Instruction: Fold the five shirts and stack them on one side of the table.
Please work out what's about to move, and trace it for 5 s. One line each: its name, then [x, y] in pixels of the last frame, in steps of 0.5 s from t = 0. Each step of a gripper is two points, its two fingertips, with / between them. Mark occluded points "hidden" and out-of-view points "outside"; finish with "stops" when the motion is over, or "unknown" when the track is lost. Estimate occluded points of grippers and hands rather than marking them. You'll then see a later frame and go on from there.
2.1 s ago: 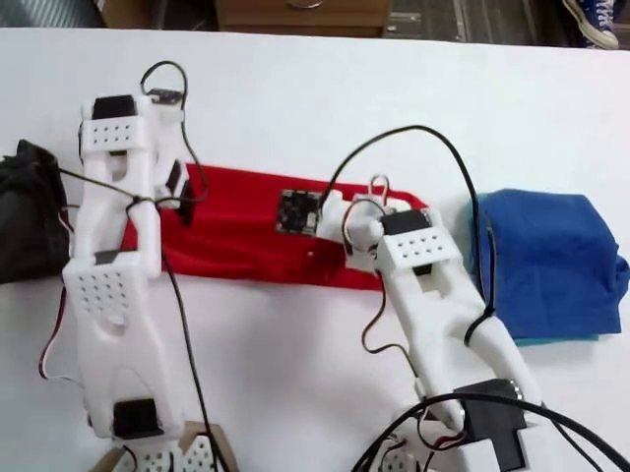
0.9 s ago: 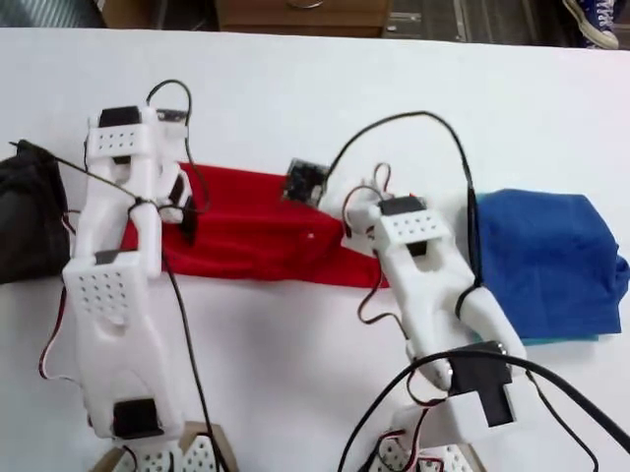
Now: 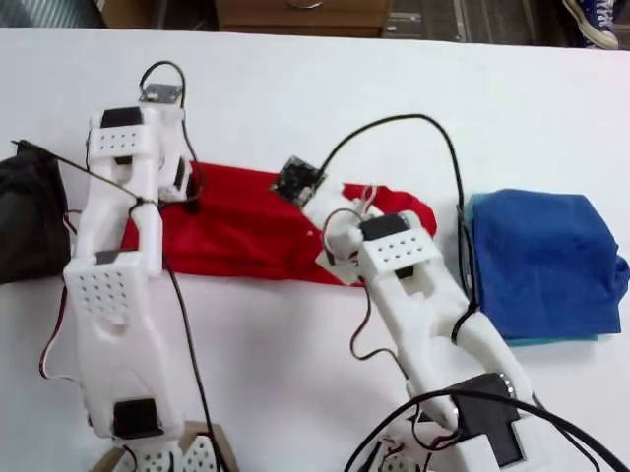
red shirt: [278, 227] [278, 228] [278, 231] [278, 231] [278, 230] [278, 230] [278, 230] [278, 230] [278, 230] [278, 230] [247, 232]
left gripper: [192, 212]/[173, 206] [194, 229]/[175, 221] [192, 239]/[173, 230] [189, 234]/[170, 226] [185, 230]/[167, 222] [180, 227]/[159, 220] [173, 224]/[150, 219] [165, 222]/[140, 218] [161, 222]/[140, 219] [157, 222]/[140, 219] [114, 224]/[106, 222]
right gripper: [331, 248]/[340, 236] [319, 243]/[328, 231] [307, 248]/[316, 236] [297, 251]/[305, 240] [287, 255]/[295, 243] [330, 219]/[338, 208] [408, 156]/[418, 146] [487, 93]/[497, 85] stops

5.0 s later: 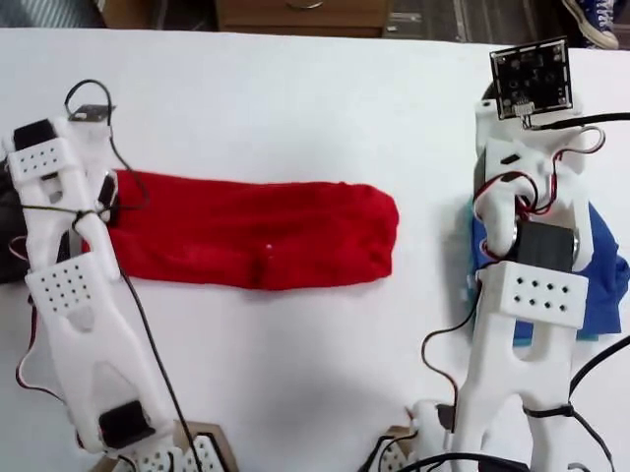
red shirt: [247, 232] [253, 232] [295, 232] [311, 233] stops
left gripper: [114, 224]/[106, 222] [157, 193]/[149, 193] [276, 181]/[268, 177] [343, 189]/[334, 184] [358, 198]/[345, 189] [361, 211]/[339, 197] [320, 203]/[299, 191] [293, 198]/[274, 188] [262, 188]/[245, 180] [236, 179]/[219, 172] [179, 161]/[162, 160]
right gripper: [486, 92]/[496, 83] [486, 92]/[496, 83] [562, 99]/[573, 90] [594, 103]/[604, 95] [597, 103]/[607, 95] [592, 102]/[603, 94] [566, 93]/[578, 84] [475, 97]/[492, 88] [404, 132]/[421, 125] [371, 171]/[386, 164] [329, 213]/[340, 202]

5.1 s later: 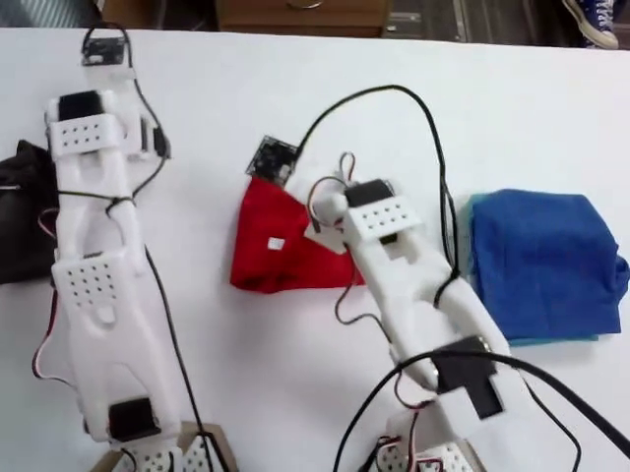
right gripper: [320, 221]/[330, 209] [313, 221]/[323, 211] [314, 217]/[324, 207] [314, 229]/[324, 219] [315, 238]/[325, 228] [315, 228]/[325, 218] [330, 245]/[340, 235] [350, 264]/[359, 254] [340, 228]/[350, 218] [339, 248]/[349, 238] [341, 263]/[351, 254]

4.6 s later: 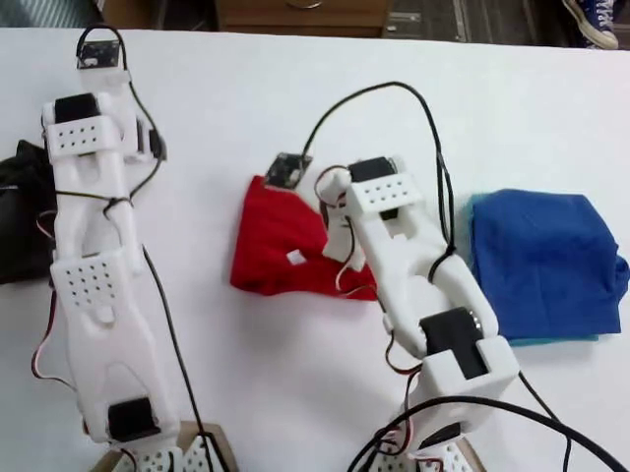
right gripper: [340, 255]/[349, 245] [342, 265]/[351, 256] [309, 256]/[319, 246] [311, 273]/[321, 263] [320, 277]/[330, 267] [312, 291]/[321, 281] [349, 230]/[361, 220] [361, 207]/[375, 198] [371, 200]/[385, 193] [364, 203]/[374, 198] [368, 197]/[375, 192]

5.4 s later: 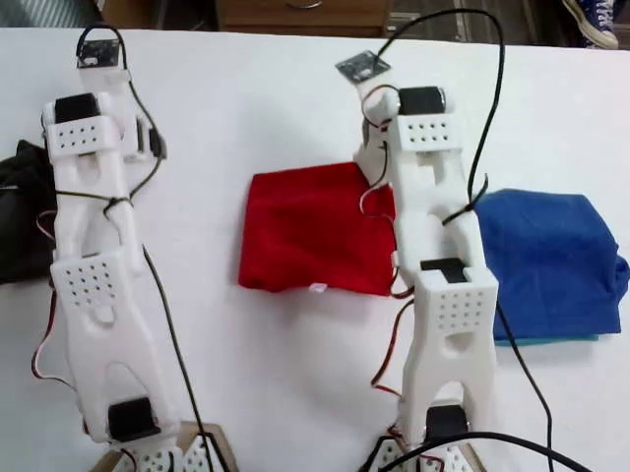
left gripper: [163, 159]/[146, 159] [163, 159]/[146, 159] [178, 157]/[160, 157] [215, 152]/[196, 150] [222, 185]/[208, 181] [253, 242]/[241, 236] [249, 271]/[238, 264] [243, 271]/[232, 264] [243, 258]/[231, 251] [232, 270]/[220, 263] [221, 271]/[209, 264]
right gripper: [369, 173]/[377, 168] [368, 165]/[376, 160] [364, 167]/[376, 161] [365, 150]/[379, 143] [375, 154]/[388, 148] [376, 157]/[390, 151] [375, 170]/[388, 165] [375, 177]/[387, 172] [375, 178]/[387, 173] [379, 176]/[391, 171] [384, 171]/[396, 166]

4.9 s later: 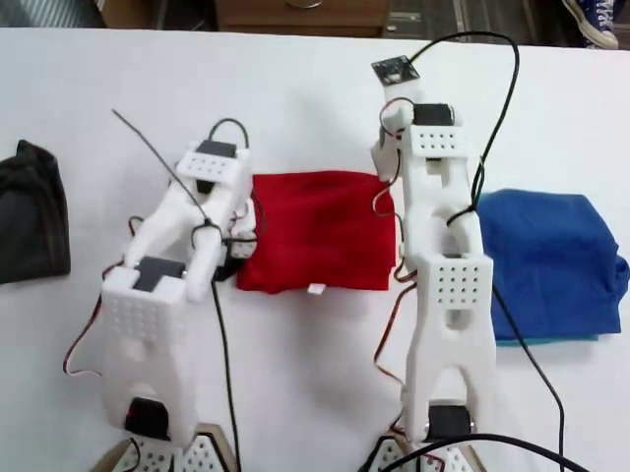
red shirt: [316, 231] [316, 231] [316, 231] [316, 231] [316, 231] [316, 231] [316, 235] [315, 242] [315, 249] [314, 258] [313, 265]
left gripper: [222, 279]/[211, 272] [214, 238]/[202, 231] [197, 230]/[185, 224] [169, 215]/[157, 211] [118, 216]/[106, 212] [82, 228]/[69, 226] [75, 233]/[62, 231] stops
right gripper: [382, 174]/[394, 169] [391, 158]/[404, 153] [384, 182]/[396, 176] [387, 168]/[399, 162] [345, 161]/[359, 149] [312, 188]/[323, 162] [310, 206]/[317, 179] [308, 212]/[314, 193] [306, 219]/[311, 208] [305, 224]/[310, 214] [304, 228]/[309, 218]

